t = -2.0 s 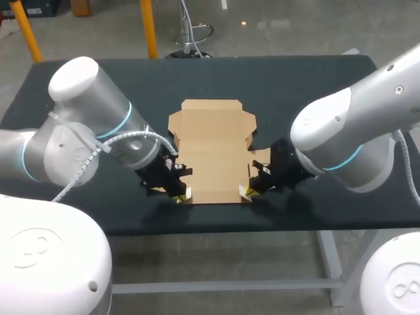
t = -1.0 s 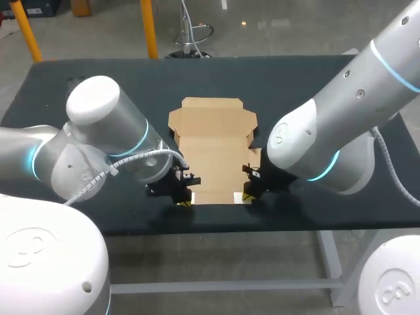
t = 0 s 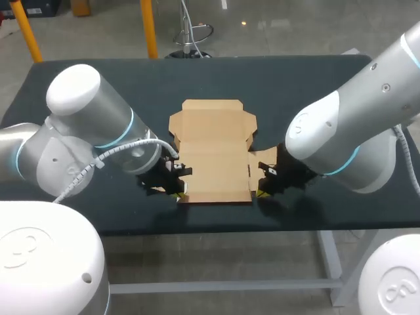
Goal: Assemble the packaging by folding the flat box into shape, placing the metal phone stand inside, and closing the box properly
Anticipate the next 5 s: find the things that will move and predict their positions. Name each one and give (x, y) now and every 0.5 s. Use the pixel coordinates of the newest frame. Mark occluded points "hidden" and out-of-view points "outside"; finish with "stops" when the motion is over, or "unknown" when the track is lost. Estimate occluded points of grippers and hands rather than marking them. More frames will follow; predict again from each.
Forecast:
robot's left gripper: (179, 192) (169, 181) (156, 165) (147, 148) (138, 137) (139, 133) (136, 120) (138, 114) (138, 112) (137, 111) (134, 112)
robot's right gripper: (261, 193) (274, 182) (287, 163) (293, 147) (296, 138) (296, 135) (287, 125) (275, 125) (269, 125) (263, 123) (257, 124)

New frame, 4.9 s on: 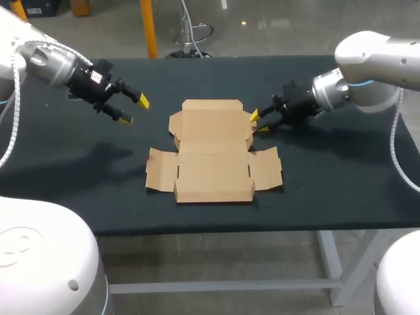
cardboard box: (214, 154) (214, 154) (212, 152) (212, 149) (214, 148) (215, 145) (216, 141) (215, 135) (211, 130) (207, 125) (205, 120)
robot's left gripper: (135, 111) (131, 113) (131, 114) (135, 113) (139, 109) (139, 109) (145, 100) (161, 95) (170, 93) (179, 92) (183, 92)
robot's right gripper: (258, 124) (253, 123) (249, 123) (250, 118) (253, 114) (253, 113) (258, 106) (256, 99) (254, 95) (251, 92) (250, 90)

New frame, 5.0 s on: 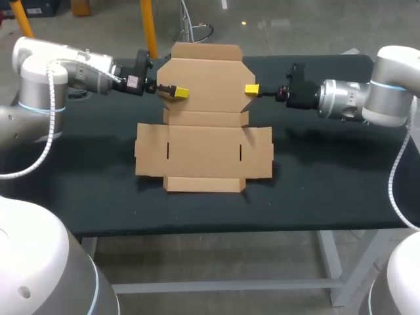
cardboard box: (205, 120) (204, 118) (204, 117) (204, 109) (209, 103) (213, 98) (217, 91) (217, 91) (220, 90) stops
robot's left gripper: (183, 92) (183, 92) (182, 91) (182, 84) (186, 78) (190, 73) (193, 67) (194, 70) stops
robot's right gripper: (250, 90) (249, 89) (251, 89) (267, 91) (287, 103) (297, 116) (303, 125) (302, 126) (305, 152) (307, 167) (300, 175)

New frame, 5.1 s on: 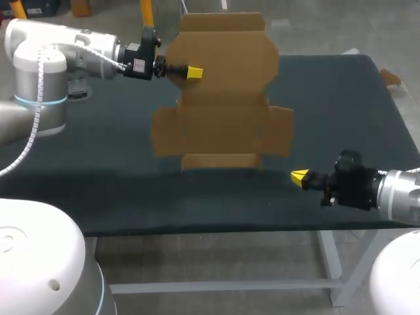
robot's left gripper: (196, 72) (195, 71) (195, 74) (194, 80) stops
robot's right gripper: (298, 176) (287, 178) (278, 178) (270, 178) (260, 178) (242, 176) (231, 167) (222, 162) (218, 159) stops

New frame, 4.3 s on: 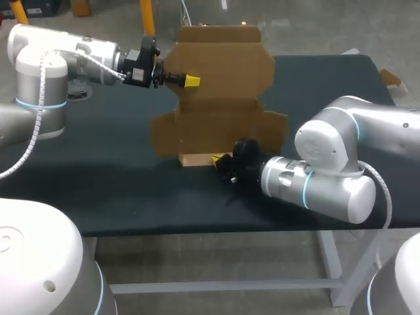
cardboard box: (219, 96) (219, 98) (219, 100) (219, 102) (219, 105) (219, 108) (219, 111) (219, 112) stops
robot's left gripper: (194, 80) (194, 80) (194, 80) (194, 86) (194, 94) (194, 98) (194, 106) (194, 112) stops

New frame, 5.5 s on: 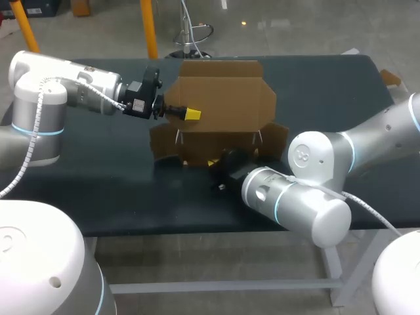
robot's right gripper: (214, 163) (219, 169) (236, 185) (261, 193) (287, 193) (311, 187) (311, 170) (299, 155) (288, 145) (281, 143) (279, 148)

